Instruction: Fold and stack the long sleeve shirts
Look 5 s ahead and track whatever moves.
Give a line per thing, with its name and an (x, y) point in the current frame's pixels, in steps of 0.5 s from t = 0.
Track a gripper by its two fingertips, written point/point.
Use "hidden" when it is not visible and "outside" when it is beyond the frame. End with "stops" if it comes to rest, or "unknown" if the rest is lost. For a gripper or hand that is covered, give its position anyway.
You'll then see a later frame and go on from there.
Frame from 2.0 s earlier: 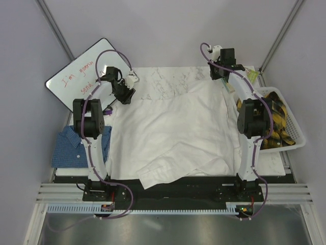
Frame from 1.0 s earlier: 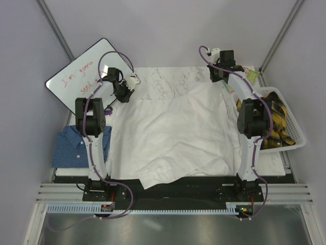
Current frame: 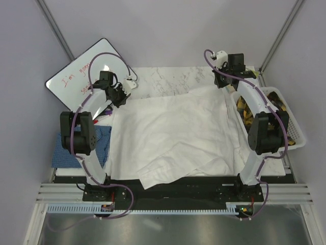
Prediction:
white long sleeve shirt: (175, 136) (175, 140) (175, 143) (175, 143) (175, 143) (175, 143) (175, 143) (175, 143) (175, 143) (175, 143) (177, 141)
robot's left gripper: (126, 103)/(126, 103) (123, 111)/(123, 111) (122, 121)/(122, 121) (119, 120)/(121, 124) (121, 119)/(123, 124) (120, 127)/(121, 129) (119, 126)/(119, 126) (120, 116)/(123, 125) (123, 108)/(130, 122) stops
robot's right gripper: (216, 82)/(216, 82) (219, 94)/(219, 94) (219, 117)/(219, 117) (215, 130)/(219, 126) (213, 124)/(217, 120) (216, 131)/(219, 128) (218, 127)/(218, 127) (209, 108)/(217, 101) (185, 102)/(193, 94) (186, 103)/(189, 100) (191, 84)/(191, 84)

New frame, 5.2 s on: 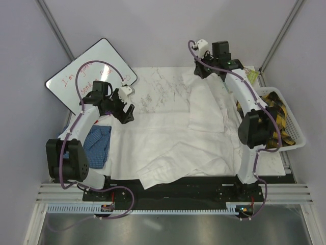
white long sleeve shirt: (177, 140) (175, 143) (174, 145) stops
robot's left gripper: (124, 108)/(134, 119) (128, 99)/(138, 113) (131, 110)/(138, 120) (133, 117)/(138, 126) (170, 146)/(168, 161) (191, 169)/(187, 181) (195, 171)/(192, 180) (198, 171)/(196, 175) (199, 171)/(199, 171) (198, 170)/(198, 170) (189, 190)/(189, 190)
robot's right gripper: (194, 73)/(194, 73) (189, 101)/(189, 101) (184, 147)/(183, 133) (212, 111)/(215, 107) (212, 121)/(215, 117) (210, 125)/(213, 121) (209, 125)/(212, 121) (209, 125)/(212, 122) (209, 125)/(212, 122) (210, 120)/(214, 116) (210, 120)/(213, 116)

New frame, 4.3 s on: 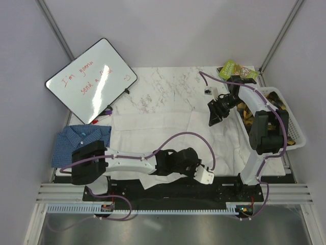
robot's left gripper: (198, 167)/(198, 167) (190, 185)/(190, 185) (187, 195)/(187, 195) (173, 194)/(173, 194) (168, 190)/(168, 190) (161, 194)/(161, 194) (160, 193)/(160, 193) (176, 152)/(176, 152) (147, 124)/(147, 124) (127, 122)/(127, 122) (129, 121)/(129, 121)
robot's right gripper: (209, 125)/(212, 122) (210, 116)/(213, 112) (211, 121)/(215, 118) (217, 117)/(220, 114) (221, 111)/(223, 110) (221, 118)/(223, 117) (219, 119)/(221, 118) (223, 121)/(226, 119) (208, 120)/(213, 115) (206, 121)/(211, 117) (204, 132)/(208, 126)

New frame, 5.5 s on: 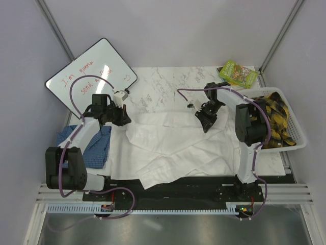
white long sleeve shirt: (174, 145) (174, 145) (174, 145) (174, 145) (174, 145) (174, 145) (174, 141) (173, 139) (173, 139) (174, 134) (174, 134)
robot's left gripper: (131, 121)/(131, 121) (131, 120)/(131, 120) (130, 118)/(130, 118) (123, 120)/(129, 123) (122, 107)/(128, 113) (123, 113)/(126, 116) (125, 113)/(125, 113) (125, 107)/(128, 110) (124, 118)/(125, 119) (126, 105)/(128, 107) (129, 107)/(134, 114)
robot's right gripper: (205, 132)/(205, 131) (212, 130)/(212, 130) (210, 129)/(210, 129) (208, 129)/(212, 124) (211, 111)/(215, 105) (217, 115)/(217, 115) (216, 108)/(216, 108) (215, 102)/(215, 102) (217, 105)/(217, 105) (215, 105)/(219, 99) (212, 109)/(217, 101)

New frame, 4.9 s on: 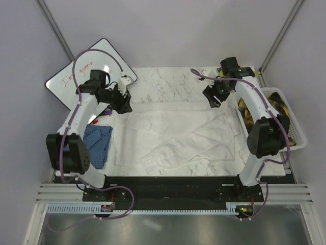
robot's left gripper: (128, 104)/(133, 111) (150, 154)/(151, 164) (156, 148)/(158, 157) (159, 156)/(159, 156) (158, 168)/(158, 168) (158, 179)/(158, 179) (161, 180)/(161, 180) (152, 164)/(150, 174) (122, 158)/(122, 164) (120, 165)/(119, 170) (120, 165)/(120, 165)
robot's right gripper: (211, 107)/(217, 98) (218, 151)/(222, 144) (220, 148)/(224, 142) (220, 147)/(224, 141) (220, 147)/(225, 140) (219, 149)/(221, 144) (216, 148)/(218, 144) (219, 148)/(219, 148) (225, 156)/(225, 156) (225, 155)/(225, 155) (225, 153)/(225, 153)

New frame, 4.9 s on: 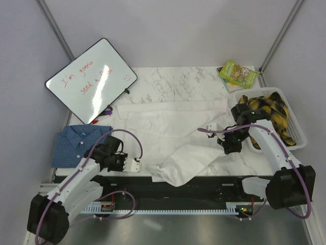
white long sleeve shirt: (174, 136) (174, 133) (174, 130) (174, 126) stops
robot's left gripper: (120, 165)/(120, 165) (117, 164)/(117, 164) (118, 140)/(118, 140) (119, 131)/(119, 131) (118, 129)/(118, 129) (119, 130)/(119, 130) (117, 133)/(117, 133) (116, 129)/(118, 135) (117, 137)/(120, 143) (117, 140)/(119, 145) (116, 140)/(119, 144)
robot's right gripper: (225, 153)/(225, 153) (225, 147)/(225, 147) (224, 124)/(224, 124) (221, 111)/(221, 111) (220, 107)/(220, 107) (219, 108)/(219, 108) (218, 112)/(218, 109) (223, 122)/(227, 115) (227, 139)/(228, 138) (227, 145)/(231, 140) (226, 132)/(227, 131)

